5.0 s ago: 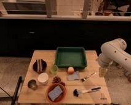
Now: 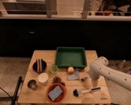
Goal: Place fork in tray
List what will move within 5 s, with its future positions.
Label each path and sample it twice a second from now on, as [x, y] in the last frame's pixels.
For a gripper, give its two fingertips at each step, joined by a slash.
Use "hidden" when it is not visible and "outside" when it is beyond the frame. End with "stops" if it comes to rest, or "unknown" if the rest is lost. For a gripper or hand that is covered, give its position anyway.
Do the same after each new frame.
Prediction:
robot's right gripper: [94, 86]/[87, 73] [94, 87]/[87, 74] [94, 86]/[87, 74] [93, 85]/[86, 73] [93, 84]/[88, 72] [92, 83]/[88, 73] [90, 79]/[89, 76] [90, 78]/[89, 77] [90, 78]/[90, 77] [90, 78]/[90, 77] [90, 75]/[90, 75]

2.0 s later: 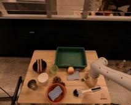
metal fork: [88, 77] [88, 77] [89, 78] [90, 79] [89, 78] [89, 77] [89, 77] [87, 75] [86, 73] [84, 71] [82, 70]
robot's right gripper: [93, 84]/[88, 72] [92, 83]/[88, 73] [90, 79]/[89, 76] [90, 78]/[89, 77] [90, 78]/[90, 77] [90, 78]/[90, 77] [90, 75]/[90, 75] [90, 72]/[89, 72] [89, 70]/[88, 70] [86, 68]/[85, 67] [84, 66]/[83, 65]

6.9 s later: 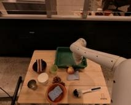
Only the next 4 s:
metal fork: [76, 63] [75, 63] [74, 63] [74, 63] [73, 61] [73, 60] [73, 59] [72, 58] [72, 60]
robot's right gripper: [77, 63]/[77, 63] [76, 63]/[76, 62] [76, 63]/[75, 63] [75, 63]/[75, 62] [75, 61]/[75, 61] [75, 60]/[74, 59] [75, 61]/[73, 55] [76, 61]/[72, 52] [75, 60]/[72, 50]

